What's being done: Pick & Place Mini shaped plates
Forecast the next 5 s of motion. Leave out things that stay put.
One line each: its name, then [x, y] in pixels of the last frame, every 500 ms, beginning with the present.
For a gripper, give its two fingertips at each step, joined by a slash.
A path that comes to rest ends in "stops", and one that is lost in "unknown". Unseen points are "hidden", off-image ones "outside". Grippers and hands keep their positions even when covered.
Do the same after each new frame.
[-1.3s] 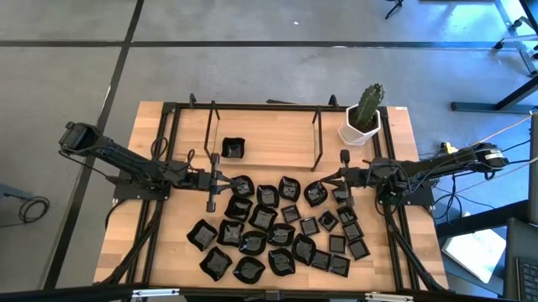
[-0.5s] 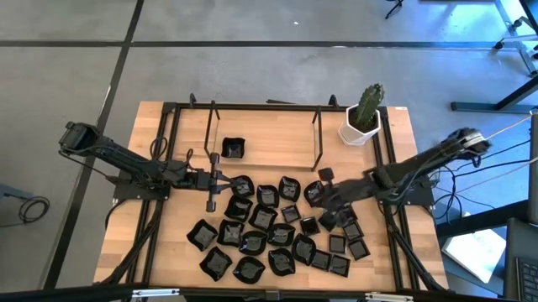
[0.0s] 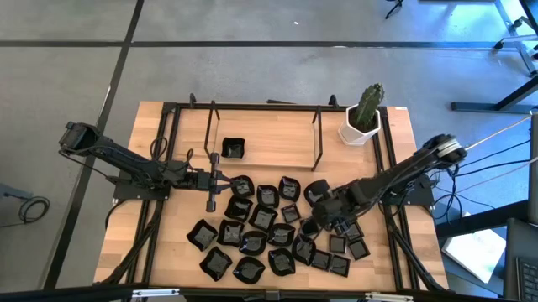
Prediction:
black curved mini plate: [315, 194] hidden hidden hidden hidden hidden hidden hidden [261, 149] stops
robot's right gripper: [320, 213]/[317, 209] [320, 214]/[314, 204] [318, 213]/[313, 203] [318, 208]/[313, 199] [316, 203]/[315, 200] [315, 204]/[315, 204] [300, 193]/[300, 193] [270, 166]/[270, 166] [260, 159]/[260, 159] [262, 157]/[262, 157] [262, 158]/[262, 154]

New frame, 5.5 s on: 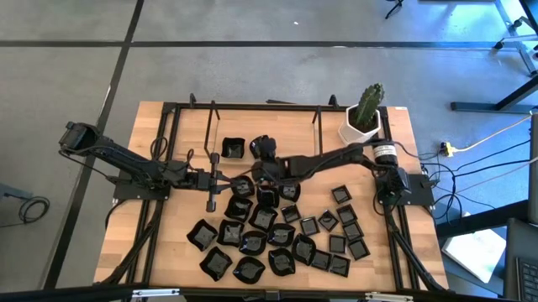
robot's right gripper: [264, 157]/[263, 151] [264, 159]/[263, 154] [269, 194]/[267, 189] [321, 192]/[320, 191] [323, 200]/[323, 200] [323, 209]/[323, 208] [322, 209]/[322, 209] [316, 213]/[316, 212] [308, 210]/[307, 210] stops

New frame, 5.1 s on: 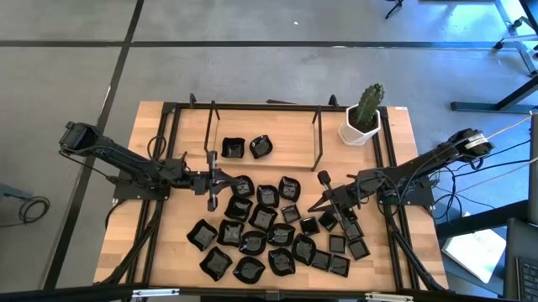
robot's right gripper: [307, 210]/[307, 210] [307, 210]/[307, 210] [307, 211]/[307, 210] [307, 212]/[307, 211] [317, 224]/[317, 224] [326, 221]/[326, 220] [338, 188]/[338, 188] [341, 182]/[342, 182] [341, 189]/[341, 183] stops

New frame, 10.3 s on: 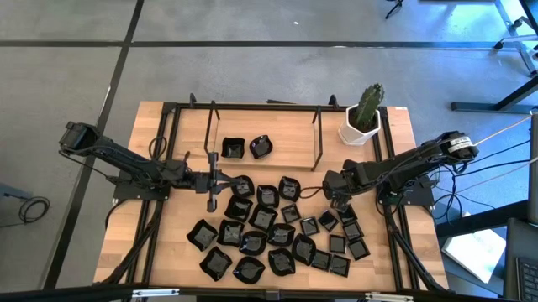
black square mini plate: hidden hidden hidden hidden hidden [349, 179] [341, 176] [309, 170] [283, 147] [279, 137] [277, 140]
robot's right gripper: [335, 193]/[339, 184] [339, 202]/[341, 192] [332, 205]/[335, 196] [329, 202]/[335, 195] [332, 203]/[338, 196] [333, 198]/[336, 195] [329, 195]/[330, 194] [302, 184]/[302, 184] [280, 152]/[280, 152] [292, 149]/[292, 149] [295, 149]/[295, 149]

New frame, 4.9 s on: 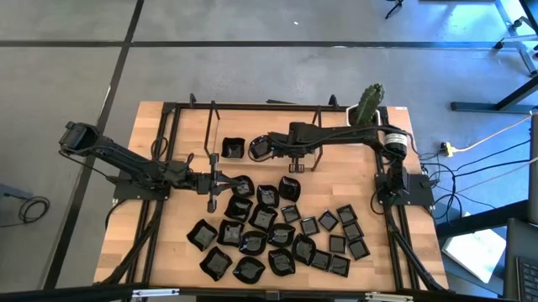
robot's right gripper: [295, 148]/[295, 148] [296, 151]/[296, 150] [296, 156]/[296, 154] [297, 158]/[298, 150] [299, 159]/[300, 152] [280, 166]/[277, 158] [271, 157]/[267, 149] [269, 159]/[266, 152] [266, 158]/[264, 151] [267, 153]/[265, 149] [268, 149]/[268, 149]

